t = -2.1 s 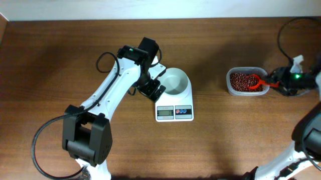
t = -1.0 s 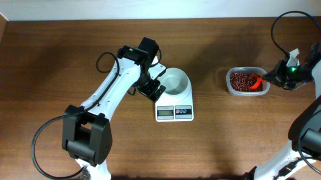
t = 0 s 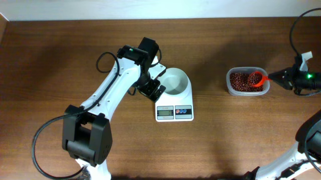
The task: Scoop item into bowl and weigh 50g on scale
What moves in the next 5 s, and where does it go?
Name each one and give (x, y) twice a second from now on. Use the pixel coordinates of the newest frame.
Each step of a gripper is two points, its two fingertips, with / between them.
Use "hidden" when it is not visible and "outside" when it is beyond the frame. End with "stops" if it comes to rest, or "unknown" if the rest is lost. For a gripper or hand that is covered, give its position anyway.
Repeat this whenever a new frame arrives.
red measuring scoop: (258, 79) (258, 79) (260, 78) (260, 78) (259, 78) (242, 77) (226, 76) (197, 75) (181, 74) stops
robot's right gripper: (271, 76)/(271, 77) (270, 76)/(270, 76) (274, 77)/(274, 77) (273, 76)/(273, 76) (272, 77)/(272, 77) (268, 77)/(268, 77) (257, 75)/(257, 76) (209, 70)/(209, 70) (193, 71)/(193, 71) (187, 70)/(187, 70) (187, 67)/(187, 67)

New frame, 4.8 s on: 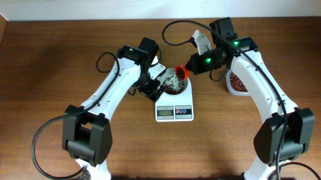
red measuring scoop: (183, 72) (179, 75) (177, 73) (178, 73) (179, 74) (181, 72) (223, 74) (251, 77) (252, 81) stops
robot's right gripper: (188, 67)/(188, 67) (183, 71)/(183, 71) (180, 71)/(180, 71) (181, 73)/(181, 72) (180, 69)/(180, 69) (182, 69)/(182, 69) (232, 59)/(233, 59) (259, 70)/(259, 70) (252, 74)/(259, 76) (253, 80)/(255, 80) (256, 76)/(256, 76)

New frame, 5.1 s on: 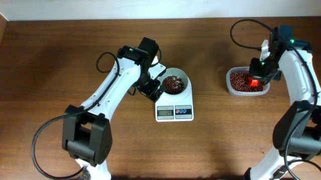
red measuring scoop: (254, 81) (250, 80) (255, 78) (256, 77) (256, 77) (248, 75) (234, 71) (220, 67) (185, 73) (181, 71) (182, 71)
robot's right gripper: (255, 78)/(255, 78) (252, 80)/(252, 80) (262, 78)/(262, 78) (261, 81)/(261, 81) (263, 78)/(263, 78) (265, 77)/(265, 77) (261, 72)/(261, 72) (248, 66)/(248, 67) (188, 70)/(188, 70) (189, 68)/(189, 68) (185, 72)/(185, 72)

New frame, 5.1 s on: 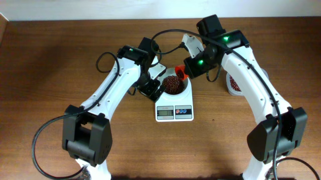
red measuring scoop: (182, 71) (181, 71) (179, 73) (180, 72) (178, 73) (178, 72) (179, 71) (199, 73) (224, 76) (249, 78) (253, 78)
robot's right gripper: (186, 72)/(186, 72) (185, 71)/(185, 71) (184, 72)/(184, 72) (184, 73)/(184, 73) (183, 74)/(183, 74) (182, 73)/(182, 73) (183, 72)/(183, 72) (213, 63)/(213, 63) (254, 64)/(254, 64) (250, 78)/(250, 78) (254, 76)/(254, 76)

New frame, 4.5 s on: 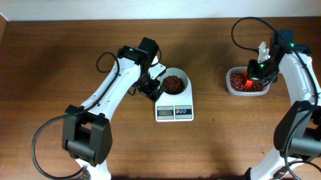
red measuring scoop: (249, 78) (253, 78) (237, 74) (202, 69) (183, 69) (177, 69) (178, 68) (189, 64) (200, 62) (193, 69) (181, 77)
robot's right gripper: (250, 78)/(250, 78) (254, 76)/(254, 76) (253, 73)/(253, 74) (190, 74)/(190, 73) (183, 71)/(183, 71) (183, 70)/(183, 70) (183, 70)/(183, 70) (187, 68)/(187, 67) (212, 60)/(212, 60) (182, 71)/(182, 71) (182, 76)/(182, 76)

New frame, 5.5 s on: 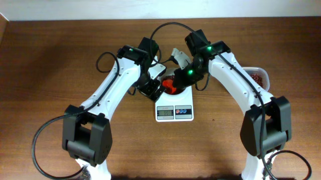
red measuring scoop: (170, 85) (174, 76) (179, 71) (181, 69) (181, 69) (194, 64) (207, 59) (221, 59) (243, 74) (251, 78) (251, 78)
robot's right gripper: (175, 85)/(175, 85) (181, 75)/(181, 75) (185, 71)/(185, 71) (185, 69)/(185, 69) (184, 69)/(184, 69) (183, 70)/(184, 69) (184, 68)/(184, 68) (240, 60)/(240, 60) (251, 78)/(253, 79) (248, 56)/(269, 60) (259, 76)/(267, 78)

